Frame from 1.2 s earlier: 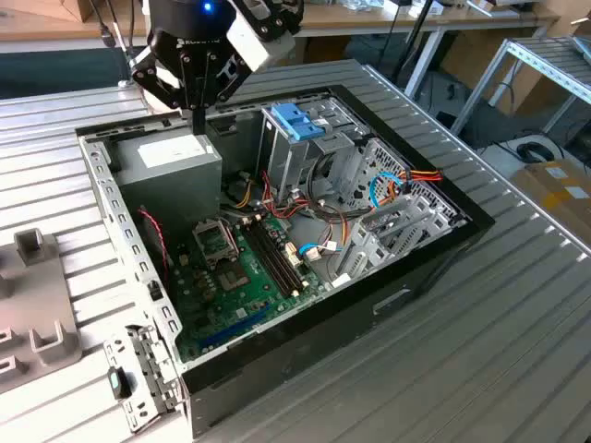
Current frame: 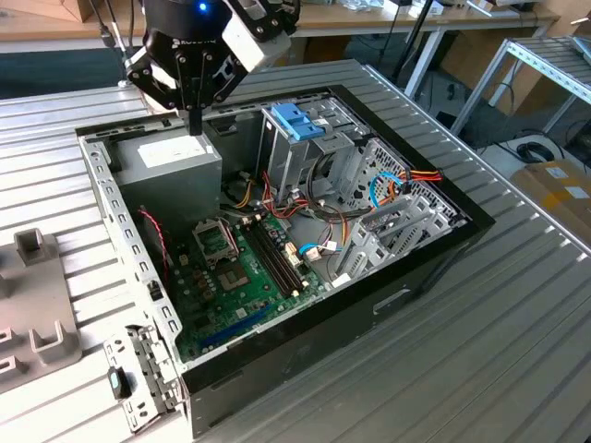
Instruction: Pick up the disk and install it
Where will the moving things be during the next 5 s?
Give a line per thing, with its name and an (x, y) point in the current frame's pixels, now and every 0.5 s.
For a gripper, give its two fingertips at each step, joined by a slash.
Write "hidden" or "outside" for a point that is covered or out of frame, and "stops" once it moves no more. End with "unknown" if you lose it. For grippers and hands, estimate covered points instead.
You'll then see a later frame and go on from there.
gripper: (197, 133)/(197, 133) (196, 133)/(196, 133) (194, 134)/(194, 134) (193, 134)/(192, 134) (191, 134)/(191, 134) (190, 135)/(189, 135) (188, 135)/(188, 135) (187, 135)/(186, 135) stops

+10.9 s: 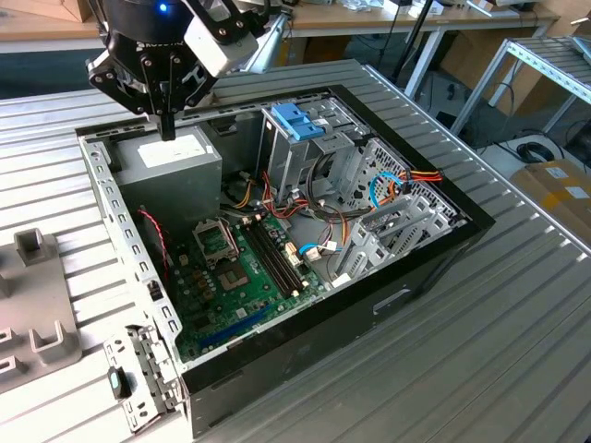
gripper: (171, 139)/(170, 139) (169, 139)/(169, 139) (166, 139)/(166, 139) (165, 140)/(165, 140) (163, 140)/(163, 140) (162, 140)/(162, 140) (160, 141)/(160, 141) (158, 141)/(158, 141) (156, 141)/(156, 142) stops

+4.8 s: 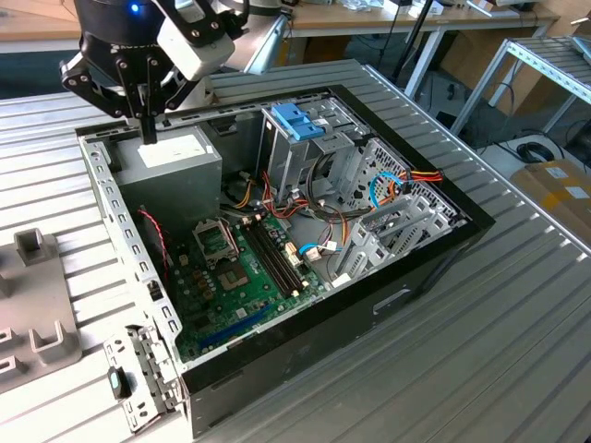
gripper: (152, 142)/(152, 142) (150, 143)/(150, 143) (149, 143)/(148, 143) (146, 143)/(146, 144) (144, 144)/(144, 144) (142, 144)/(141, 144) (140, 145)/(140, 145) (138, 145)/(138, 145) (136, 146)/(136, 146) (132, 146)/(132, 146) (130, 147)/(129, 147)

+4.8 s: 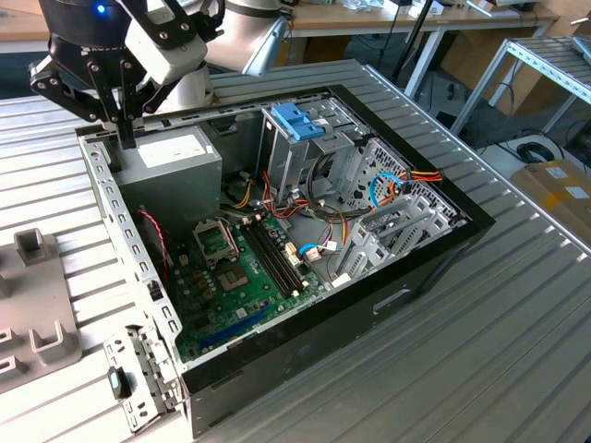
gripper: (131, 147)/(131, 147) (128, 147)/(128, 147) (125, 148)/(125, 148) (123, 148)/(123, 148) (121, 149)/(121, 149) (120, 149)/(119, 149) (118, 149)/(118, 149) (115, 150)/(115, 150) (113, 150)/(113, 150) (110, 151)/(110, 151) (107, 151)/(107, 152)

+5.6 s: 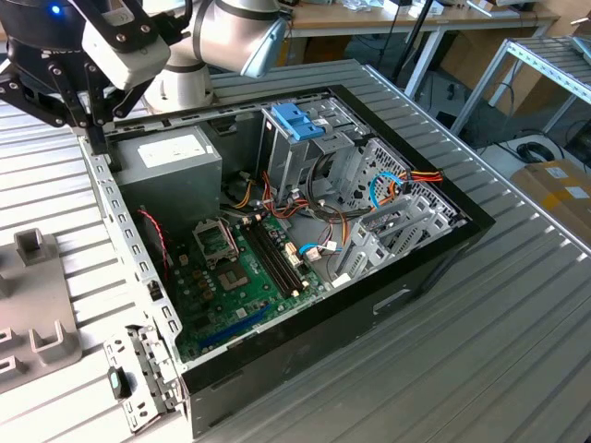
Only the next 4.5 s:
gripper: (104, 152)/(104, 152) (102, 153)/(102, 153) (99, 153)/(99, 153) (97, 153)/(97, 154) (95, 154)/(95, 154) (93, 154)/(93, 154) (91, 155)/(91, 155) (89, 155)/(89, 155) stops

